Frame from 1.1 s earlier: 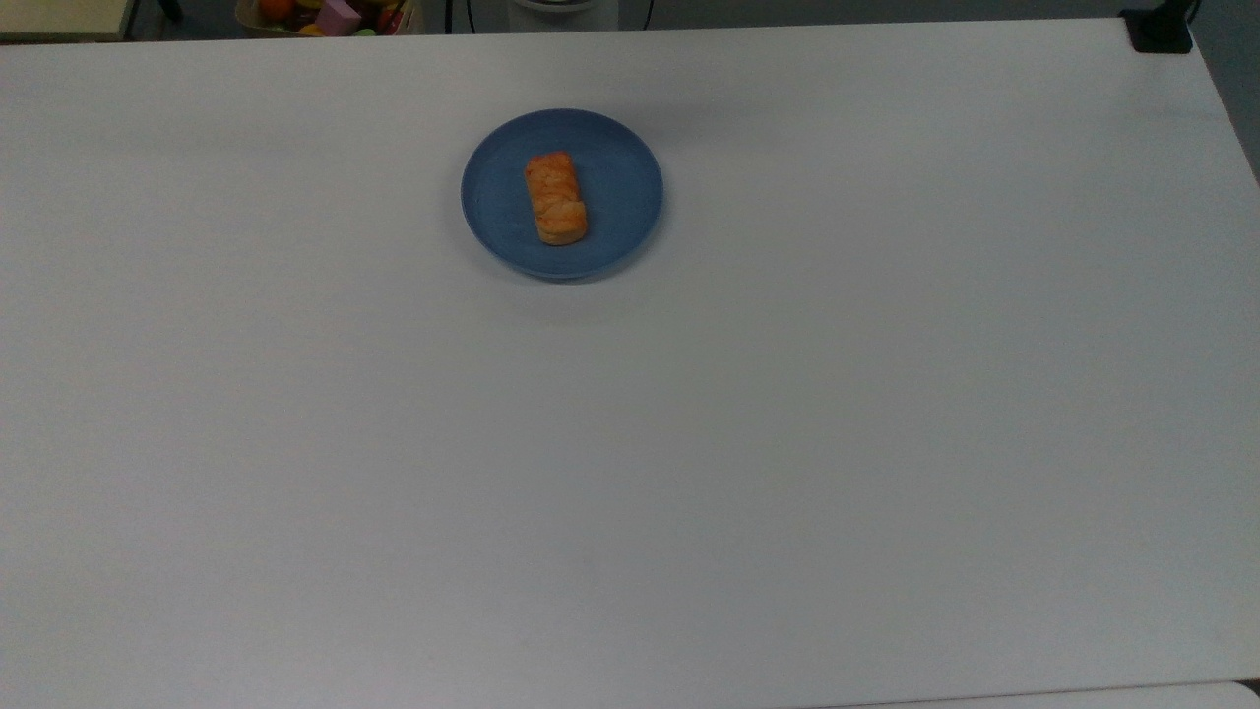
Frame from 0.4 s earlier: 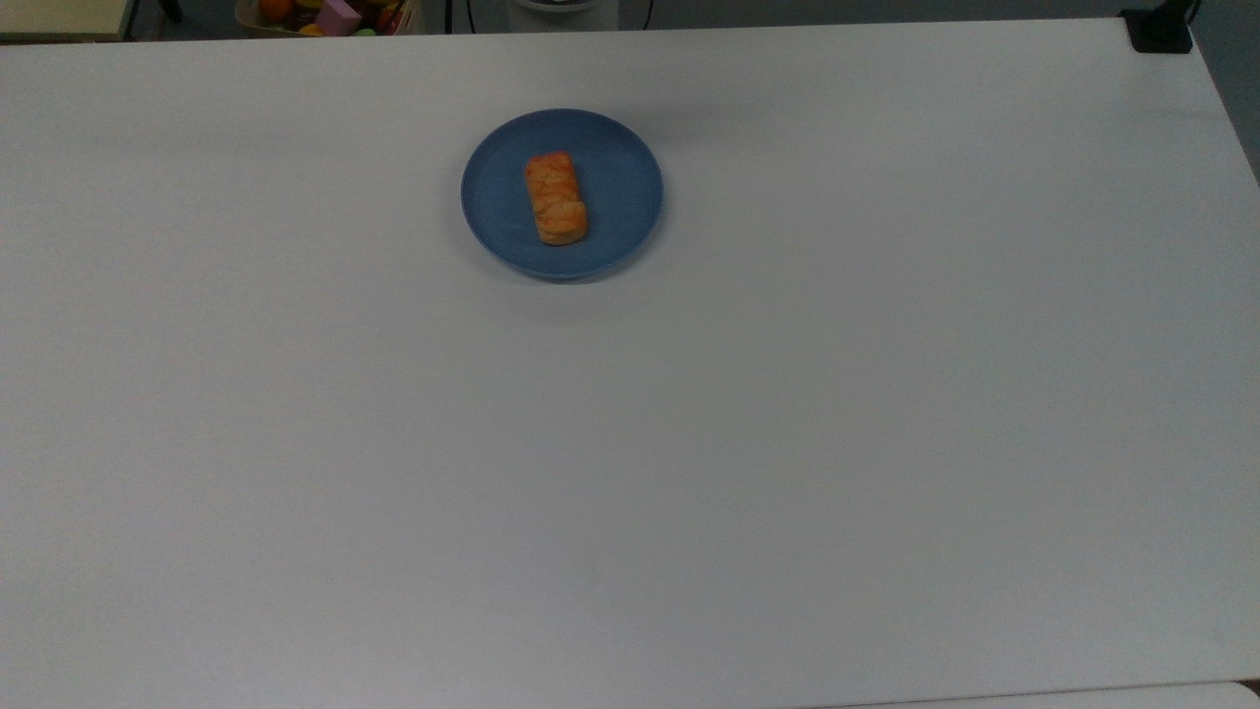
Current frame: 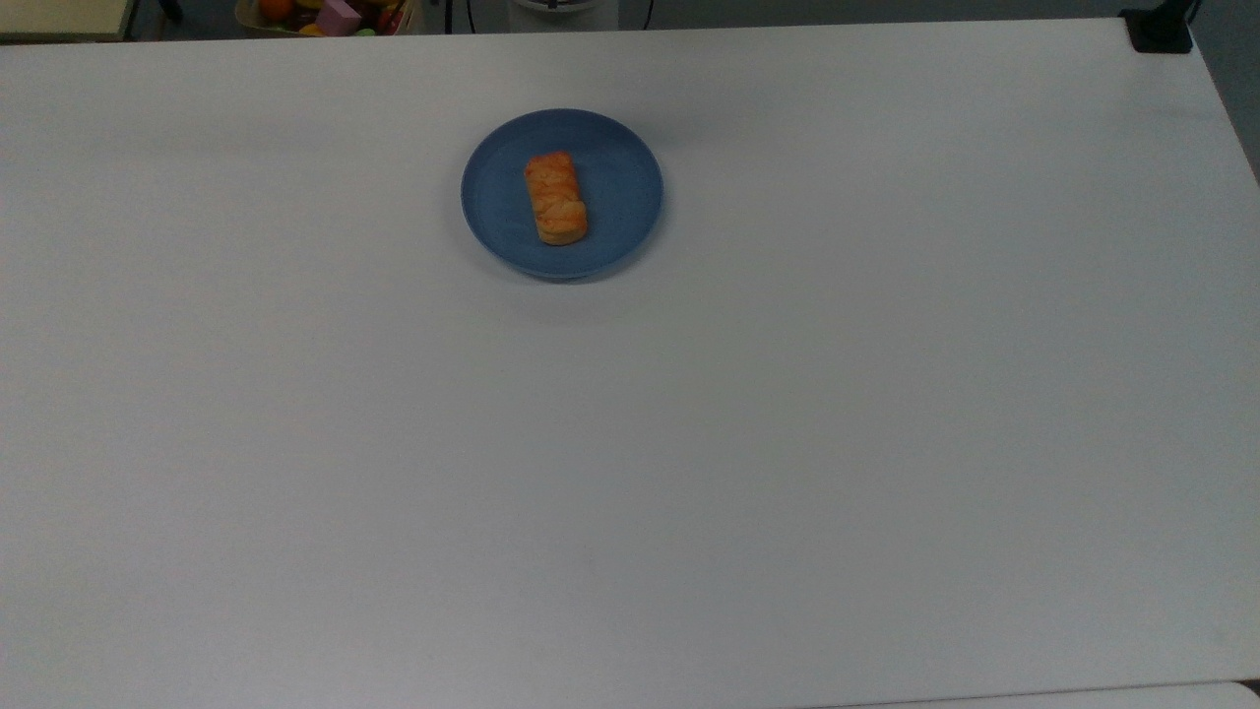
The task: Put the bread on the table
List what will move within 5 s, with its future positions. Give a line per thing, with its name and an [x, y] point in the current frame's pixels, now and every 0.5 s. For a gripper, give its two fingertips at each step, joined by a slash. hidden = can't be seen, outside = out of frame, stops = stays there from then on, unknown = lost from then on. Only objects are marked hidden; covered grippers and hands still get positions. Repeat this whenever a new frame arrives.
orange bread pastry: [557, 199] [557, 199] [557, 199] [557, 199] [557, 199] [557, 199] [557, 199] [551, 174] [542, 106] [530, 57] [521, 96]
gripper: [441, 1]/[547, 4] [489, 100]/[582, 99] [508, 153]/[592, 153] [516, 187]/[594, 185] [520, 201]/[592, 200] [539, 207]/[574, 206] [539, 207]/[573, 206] [533, 181]/[568, 180] [520, 105]/[559, 106] [506, 49]/[550, 50] [498, 84]/[544, 85]

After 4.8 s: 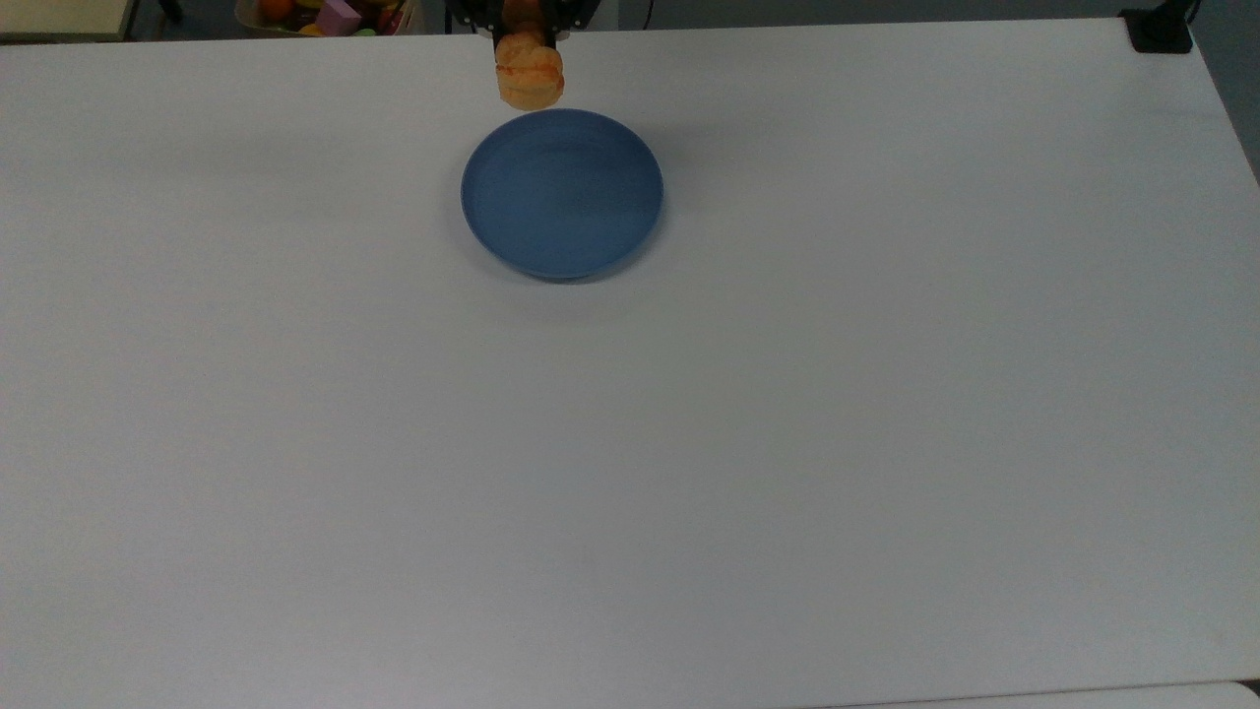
orange bread pastry: [526, 51] [512, 172] [511, 291] [537, 379] [553, 428] [555, 443] [557, 451] stops
gripper: [503, 58]/[548, 60] [481, 152]/[527, 154] [489, 295]/[533, 296] [518, 388]/[560, 391] [532, 433]/[572, 435] [531, 445]/[576, 448] [509, 438]/[594, 443] [506, 438]/[596, 443] [499, 439]/[593, 443] [477, 308]/[578, 315] [458, 112]/[561, 120]

